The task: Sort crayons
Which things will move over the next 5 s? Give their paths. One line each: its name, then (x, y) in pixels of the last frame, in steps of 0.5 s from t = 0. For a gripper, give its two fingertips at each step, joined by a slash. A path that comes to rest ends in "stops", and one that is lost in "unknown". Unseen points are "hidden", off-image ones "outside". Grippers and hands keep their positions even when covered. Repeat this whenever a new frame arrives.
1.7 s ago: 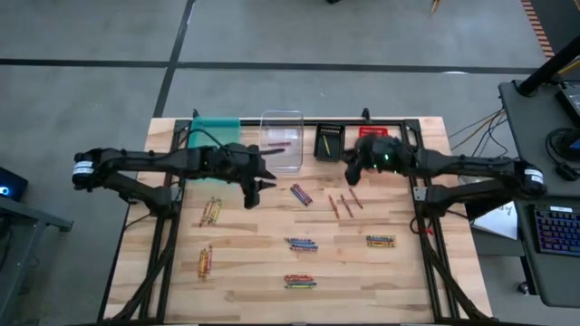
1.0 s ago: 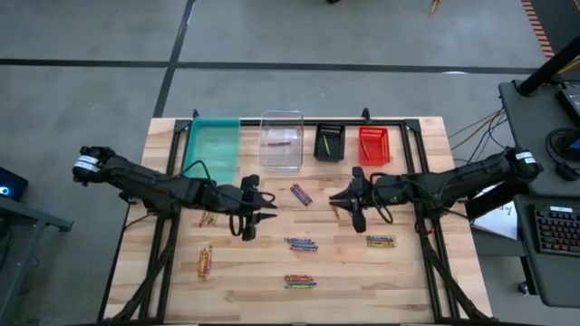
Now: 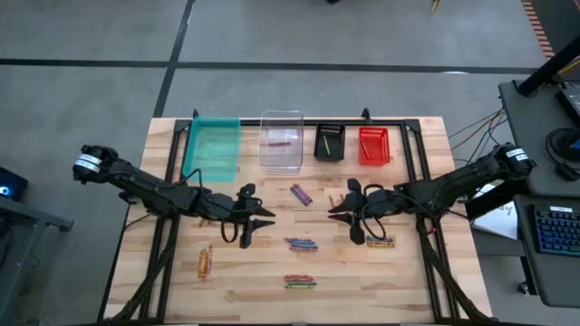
robot's left gripper: (275, 217)/(275, 223) (240, 216)/(242, 220) (223, 212)/(227, 215) (220, 206)/(224, 210) stops

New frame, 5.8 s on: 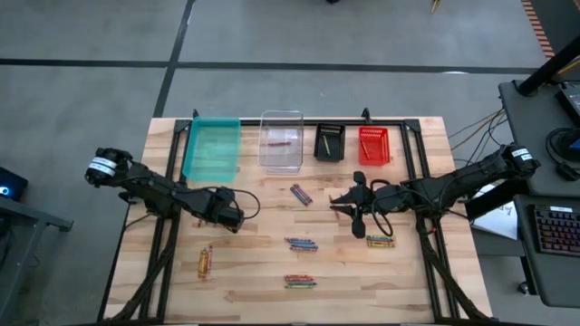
robot's left gripper: (221, 211)/(226, 215) (215, 212)/(220, 216) (214, 210)/(219, 214) (221, 215)/(227, 218) (214, 210)/(219, 214) (218, 213)/(222, 216) (228, 213)/(228, 213) (268, 206)/(268, 206) (285, 204)/(285, 204) (290, 203)/(290, 203) (291, 199)/(291, 199)
robot's right gripper: (330, 207)/(330, 204) (330, 204)/(330, 201) (330, 204)/(330, 201) (330, 204)/(330, 201) (330, 204)/(330, 201) (330, 204)/(330, 201) (330, 204)/(330, 201) (322, 206)/(322, 203) (302, 207)/(302, 203) (296, 209)/(296, 205) (295, 204)/(296, 197)

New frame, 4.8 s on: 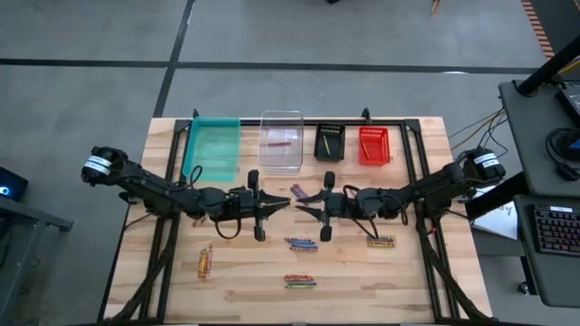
yellow crayon: (289, 203) (290, 200) (289, 200) (289, 200) hidden hidden hidden hidden hidden hidden (331, 142)
robot's left gripper: (290, 201)/(290, 201) (292, 197)/(292, 197) (292, 196)/(292, 196) (291, 194)/(292, 200) (275, 181)/(278, 191) (273, 179)/(276, 188) (270, 172)/(274, 182) (270, 172)/(274, 182) (270, 173)/(274, 182) (269, 178)/(272, 187) (272, 181)/(275, 190)
robot's right gripper: (296, 205)/(296, 201) (292, 207)/(293, 195) (283, 203)/(284, 194) (285, 199)/(285, 198) (306, 170)/(306, 170) (322, 140)/(322, 140) (325, 135)/(325, 134) (331, 140)/(332, 140) (329, 141)/(334, 138) (323, 139)/(328, 135) (325, 176)/(327, 173)

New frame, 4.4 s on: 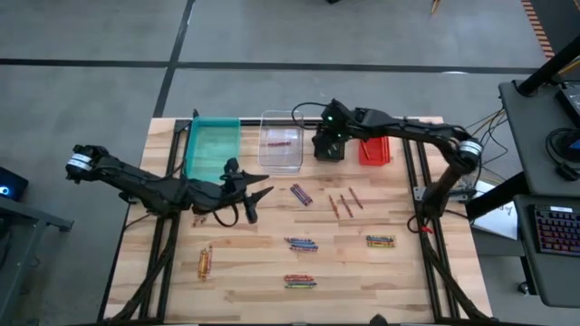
robot's left gripper: (269, 177)/(273, 187) (271, 181)/(275, 190) (273, 180)/(277, 189) (274, 178)/(278, 188) (274, 177)/(278, 187) (274, 178)/(279, 187) (274, 178)/(278, 187) (271, 176)/(275, 185) (261, 169)/(265, 179) (258, 168)/(262, 178) (253, 166)/(257, 176)
robot's right gripper: (324, 136)/(329, 133) (324, 168)/(327, 165) (333, 199)/(336, 195) (356, 198)/(359, 195) (353, 194)/(356, 191) (353, 196)/(356, 194) (354, 199)/(355, 198) (348, 193)/(348, 193) (319, 169)/(319, 169) (293, 138)/(293, 138) (279, 132)/(279, 132)

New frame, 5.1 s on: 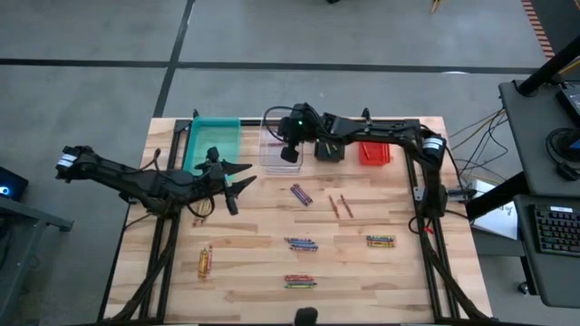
robot's left gripper: (252, 166)/(256, 176) (251, 166)/(255, 175) (252, 167)/(256, 176) (252, 167)/(256, 177) (252, 167)/(256, 176) (252, 167)/(256, 176) (252, 167)/(256, 176) (252, 167)/(256, 176) (253, 168)/(257, 177) (261, 173)/(265, 182) (266, 175)/(270, 184)
robot's right gripper: (278, 134)/(278, 134) (279, 142)/(279, 142) (279, 143)/(279, 143) (277, 147)/(277, 147) (276, 150)/(276, 150) (279, 152)/(279, 152) (279, 153)/(280, 151) (279, 148)/(280, 145) (302, 145)/(303, 143) (323, 180)/(324, 177) (351, 215)/(352, 213)

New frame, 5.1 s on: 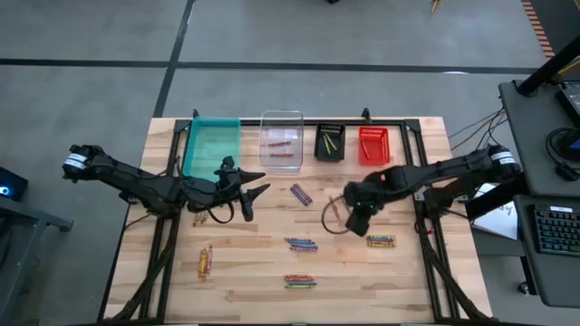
robot's left gripper: (266, 175)/(270, 184) (266, 175)/(270, 184) (266, 175)/(270, 184) (266, 161)/(270, 171) (268, 156)/(272, 166) (263, 134)/(267, 143) stops
robot's right gripper: (356, 218)/(357, 216) (381, 225)/(382, 223) (379, 223)/(380, 221) (345, 180)/(346, 178) (343, 162)/(345, 160) (337, 149)/(339, 147) (328, 165)/(329, 164) (335, 188)/(336, 187) (335, 196)/(337, 195) (332, 198)/(335, 195) (327, 201)/(332, 197)

